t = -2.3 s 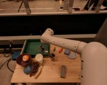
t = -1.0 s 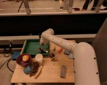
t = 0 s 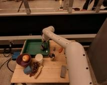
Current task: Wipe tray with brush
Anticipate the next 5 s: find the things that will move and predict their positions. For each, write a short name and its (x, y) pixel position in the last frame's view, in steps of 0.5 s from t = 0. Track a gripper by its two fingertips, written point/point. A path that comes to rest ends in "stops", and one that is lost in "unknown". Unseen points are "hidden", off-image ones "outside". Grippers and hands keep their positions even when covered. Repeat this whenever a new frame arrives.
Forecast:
black dish brush: (43, 42) (41, 41) (39, 42) (41, 43) (43, 44) (43, 43) (41, 41) (38, 42) (37, 44) (39, 44) (40, 41)
robot's right gripper: (44, 42)/(43, 42) (41, 41)/(41, 41) (40, 42)/(39, 42) (39, 44)/(38, 44) (43, 46)/(42, 46) (44, 42)/(43, 42) (42, 41)/(42, 41) (39, 42)/(38, 42) (38, 45)/(37, 45) (42, 44)/(41, 44) (41, 41)/(41, 41)

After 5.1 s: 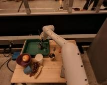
black dish brush: (40, 41) (39, 42) (39, 44) (40, 44) (39, 42) (38, 41) (38, 45) (41, 45) (42, 43) (38, 42) (36, 45)
robot's right gripper: (41, 41)/(41, 41) (39, 41)/(38, 41) (39, 44)/(38, 44) (42, 45)/(42, 45) (42, 40)/(42, 40) (39, 41)/(39, 41) (38, 46)/(38, 46) (43, 46)/(43, 46) (44, 42)/(43, 42) (39, 42)/(39, 42) (38, 46)/(37, 46)

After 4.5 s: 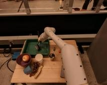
black dish brush: (38, 42) (36, 45) (41, 45) (43, 44) (41, 45) (39, 46) (41, 46) (42, 45) (40, 45) (37, 45) (41, 46)
robot's right gripper: (39, 42)/(39, 42) (38, 46)/(37, 46) (43, 46)/(42, 46) (44, 43)/(43, 43) (39, 42)/(39, 42) (37, 46)/(36, 46) (42, 47)/(41, 47) (44, 44)/(44, 44) (40, 42)/(39, 42) (37, 45)/(36, 45) (42, 47)/(42, 47)

